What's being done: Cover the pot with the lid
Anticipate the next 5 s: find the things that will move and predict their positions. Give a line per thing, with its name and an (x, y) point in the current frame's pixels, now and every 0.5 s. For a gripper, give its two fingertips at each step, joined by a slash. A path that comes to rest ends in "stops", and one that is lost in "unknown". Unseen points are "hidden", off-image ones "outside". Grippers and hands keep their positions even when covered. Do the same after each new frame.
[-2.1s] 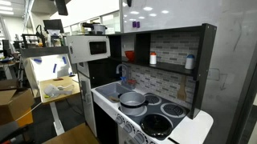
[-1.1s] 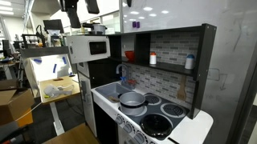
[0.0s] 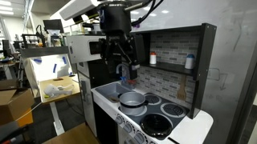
black robot gripper: (112, 73)/(134, 78) (113, 74)/(134, 79) (125, 82)/(151, 90) (134, 88)/(161, 99) (138, 92)/(161, 105) (141, 97)/(162, 110) (143, 101)/(162, 115) (145, 106)/(162, 119) (146, 111)/(163, 124) (147, 113)/(165, 126) (147, 114)/(165, 128)

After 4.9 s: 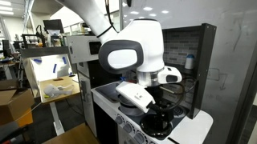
black pot lid: (156, 125) (156, 125) (156, 125) (156, 124) (157, 122) (156, 115) (145, 104) (134, 93) (128, 88) (131, 91) (131, 91)
black robot gripper: (147, 114)/(165, 128) (147, 116)/(164, 128) (153, 119)/(160, 124) (155, 119)/(158, 121) (156, 117)/(159, 119) (154, 110)/(158, 112) (143, 99)/(147, 101) (132, 88)/(135, 90) (126, 83)/(130, 84) (129, 86)/(132, 87) (130, 87)/(133, 88)

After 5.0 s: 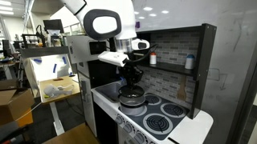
black pot lid: (131, 91) (132, 93) (132, 95) (132, 96) (133, 97) (133, 97) (132, 97) (130, 98) stops
black robot gripper: (130, 87)/(133, 88) (130, 89)/(134, 90) (131, 90)/(134, 92) (131, 92)/(135, 93) (132, 93)/(135, 94) (131, 93)/(135, 94) (131, 93)/(134, 94) (129, 93)/(132, 94) (127, 92)/(132, 94) (122, 89)/(135, 95) (124, 85)/(139, 91)

